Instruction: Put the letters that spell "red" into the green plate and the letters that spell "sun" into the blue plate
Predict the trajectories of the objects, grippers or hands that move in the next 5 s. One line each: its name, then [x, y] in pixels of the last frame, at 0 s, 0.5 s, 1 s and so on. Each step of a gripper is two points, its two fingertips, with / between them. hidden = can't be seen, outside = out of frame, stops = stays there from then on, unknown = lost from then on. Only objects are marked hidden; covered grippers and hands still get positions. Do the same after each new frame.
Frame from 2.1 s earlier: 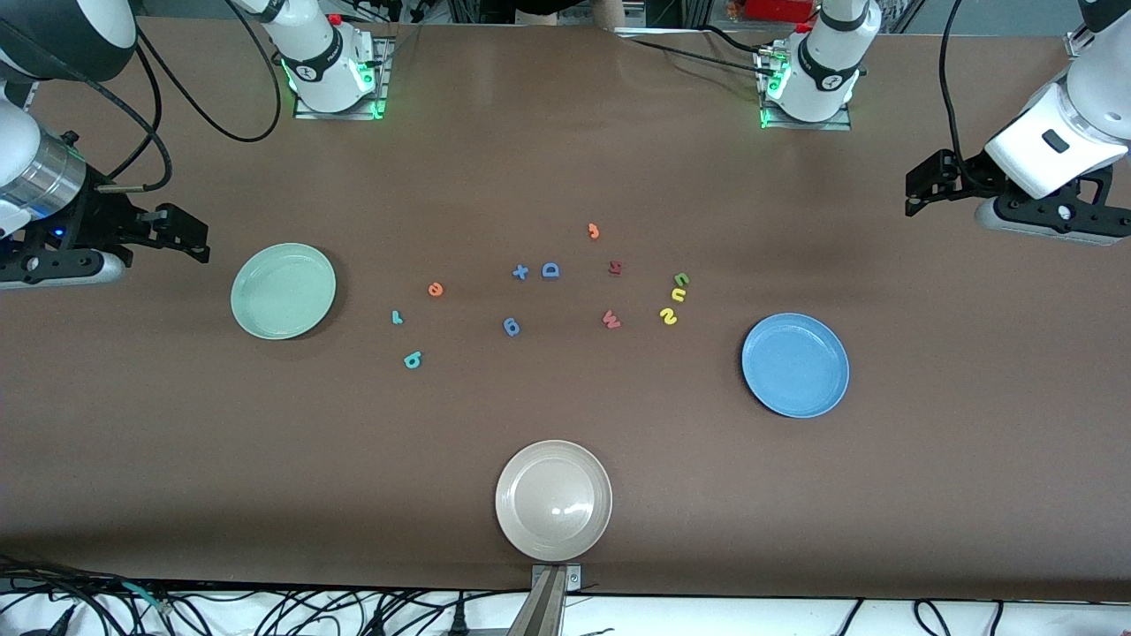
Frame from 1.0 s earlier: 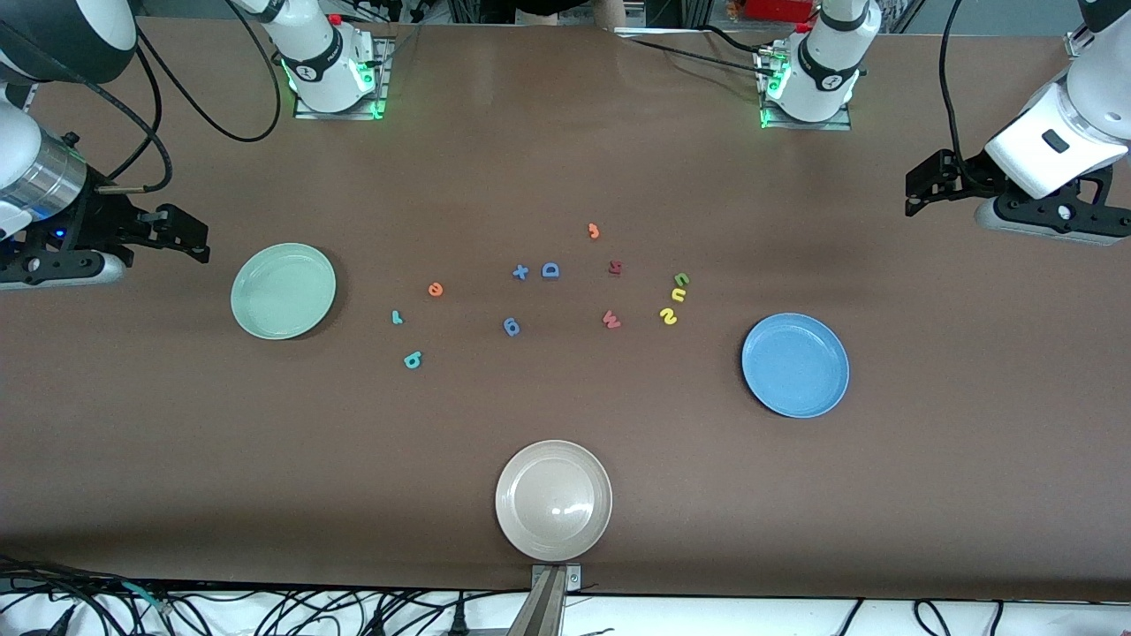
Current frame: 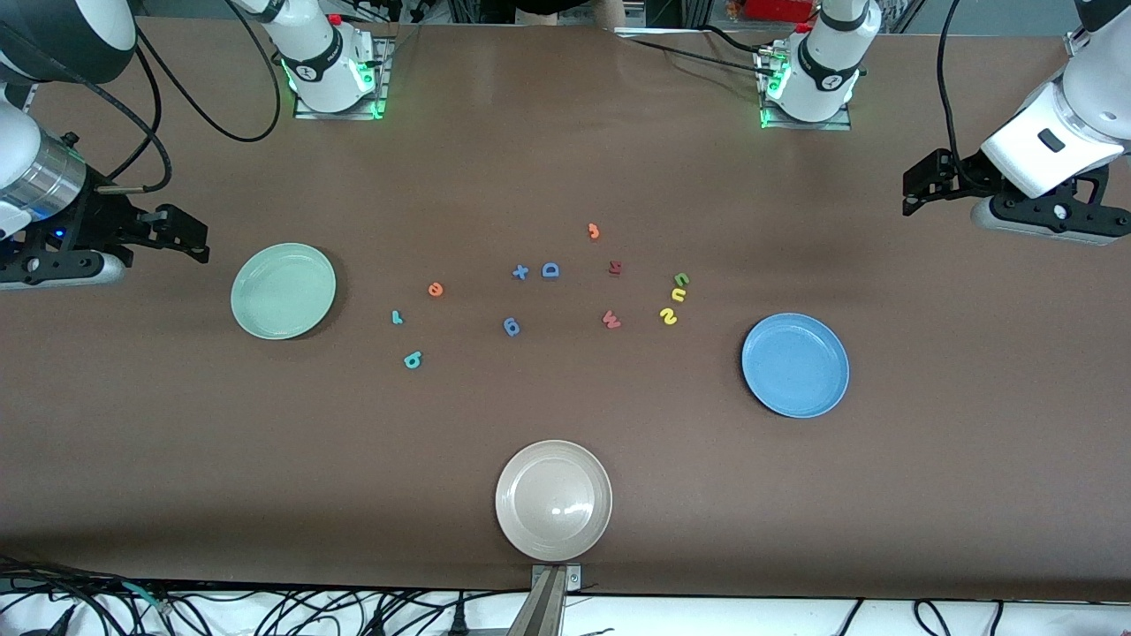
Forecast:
robot's left gripper: [907, 209]/[978, 220] [906, 209]/[978, 221] [846, 221]/[911, 238] [757, 261]/[811, 283] [689, 292]/[735, 309] [674, 287]/[717, 303] [659, 281]/[701, 296] [660, 282]/[700, 296] [668, 287]/[690, 295] [672, 290]/[685, 294] [680, 293]/[694, 297]
robot's right gripper: [134, 261]/[204, 257] [137, 261]/[206, 258] [186, 254]/[251, 261] [297, 245]/[352, 264] [361, 253]/[410, 272] [381, 258]/[425, 275] [400, 271]/[440, 288] [413, 278]/[451, 296] [419, 280]/[452, 295] [425, 283]/[449, 294] [433, 288]/[444, 293]

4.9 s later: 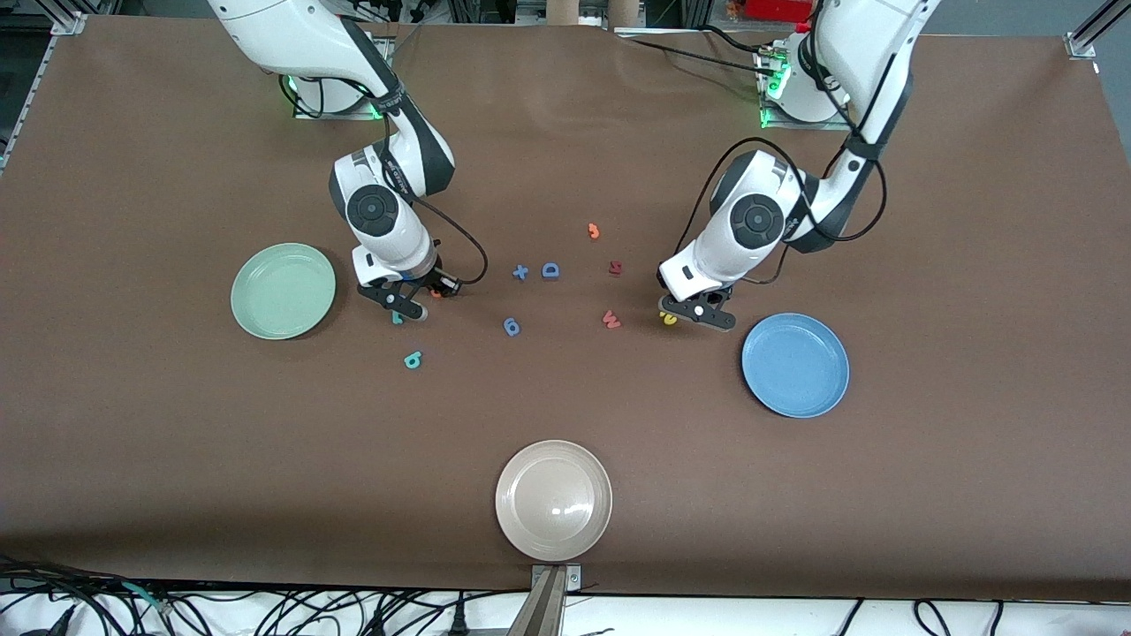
orange letter e: [436, 291] [433, 291] hidden hidden hidden hidden hidden hidden hidden hidden [270, 290]
robot's left gripper: [672, 292]/[686, 296] [732, 317]/[747, 322] [776, 352]/[789, 360] [750, 352]/[791, 377] [685, 325]/[725, 351] [652, 306]/[693, 326] [644, 305]/[684, 322] [658, 313]/[675, 320] [667, 318]/[684, 325] [748, 351]/[765, 362] [781, 357]/[797, 369]
robot's right gripper: [433, 288]/[444, 293] [430, 286]/[441, 292] [365, 268]/[378, 274] [251, 268]/[265, 270] [237, 280]/[251, 282] [263, 287]/[277, 288] [253, 287]/[283, 291] [232, 277]/[279, 283] [243, 277]/[292, 289] [328, 285]/[373, 299] [375, 299]/[416, 313]

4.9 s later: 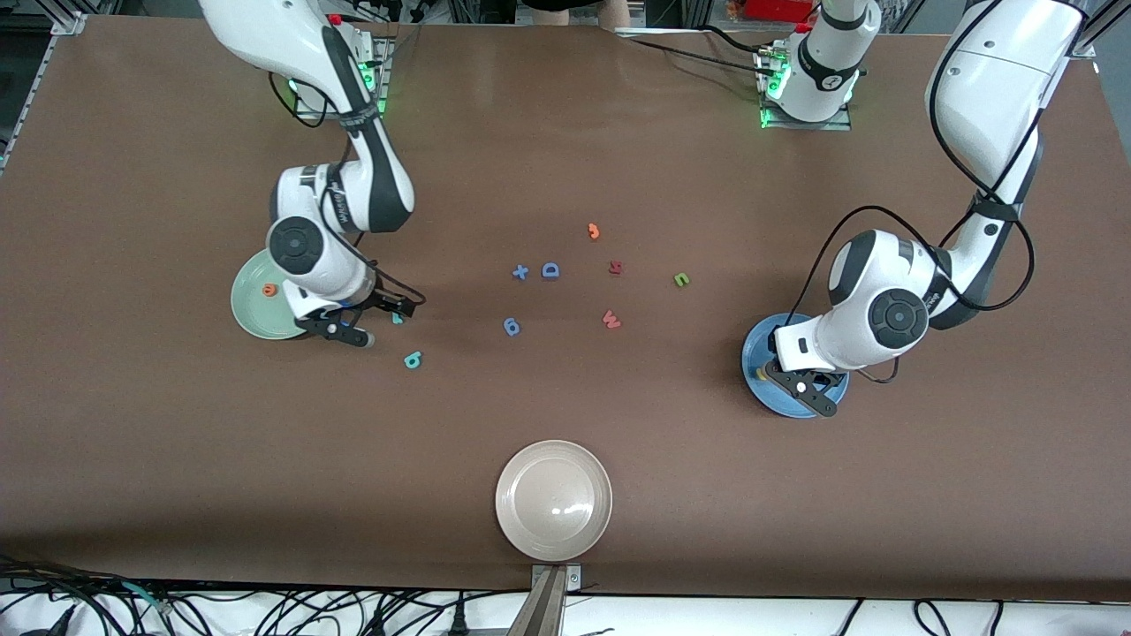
robot's left gripper: [777, 358]/[793, 369] [785, 352]/[818, 378] [722, 319]/[762, 347] [678, 278]/[722, 294] [669, 273]/[714, 278] [667, 286]/[711, 280] [663, 285]/[704, 275] [662, 281]/[695, 273] [665, 281]/[689, 276] [672, 281]/[684, 278] [683, 286]/[695, 284]
robot's right gripper: [362, 298]/[404, 311] [376, 306]/[416, 319] [377, 311]/[411, 323] [381, 315]/[406, 323] [385, 316]/[404, 323] [391, 319]/[399, 322] [369, 313]/[377, 316] [287, 294]/[296, 297] [273, 277]/[282, 279] [282, 280]/[290, 282] [286, 283]/[308, 288]

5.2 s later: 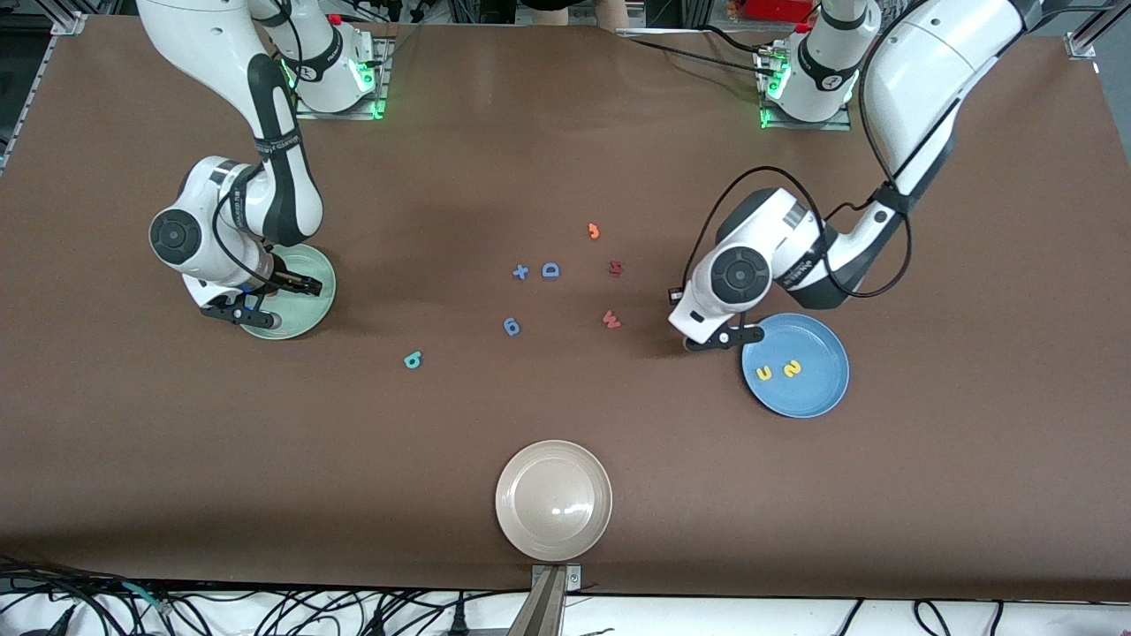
robot's left gripper: [696, 295]/[709, 293] [762, 331]/[776, 332] [777, 338]/[790, 341] [766, 337]/[797, 344] [751, 328]/[801, 342] [803, 296]/[869, 309] [869, 294]/[943, 301] [876, 294]/[946, 300] [853, 276]/[924, 287] [864, 273]/[934, 282] [873, 248]/[944, 253]
robot's right gripper: [279, 283]/[314, 291] [270, 302]/[314, 311] [303, 325]/[349, 337] [370, 337]/[413, 353] [384, 347]/[424, 363] [398, 350]/[432, 364] [411, 357]/[424, 363] [399, 353]/[411, 359] [338, 328]/[351, 334] [287, 288]/[300, 292] [269, 267]/[282, 270]

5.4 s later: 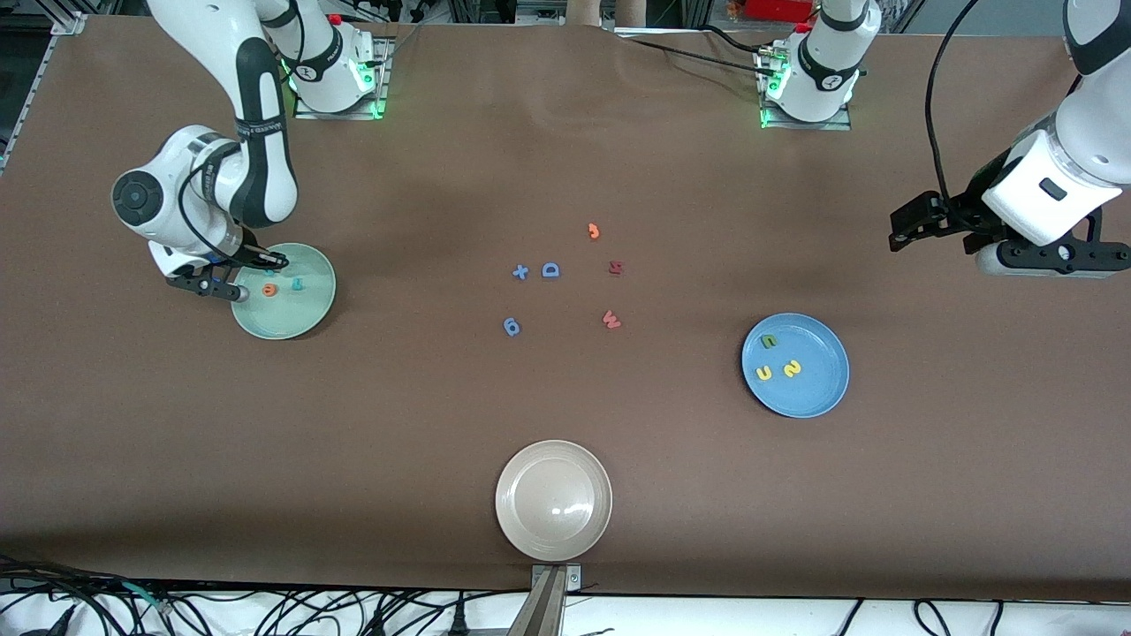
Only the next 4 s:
robot's right gripper: [265, 264]/[278, 268] [269, 266]/[292, 272] [241, 270]/[284, 282] [201, 261]/[247, 271] [164, 231]/[216, 245] [141, 231]/[198, 245] [143, 245]/[208, 257] [112, 242]/[181, 250] [99, 255]/[167, 263]

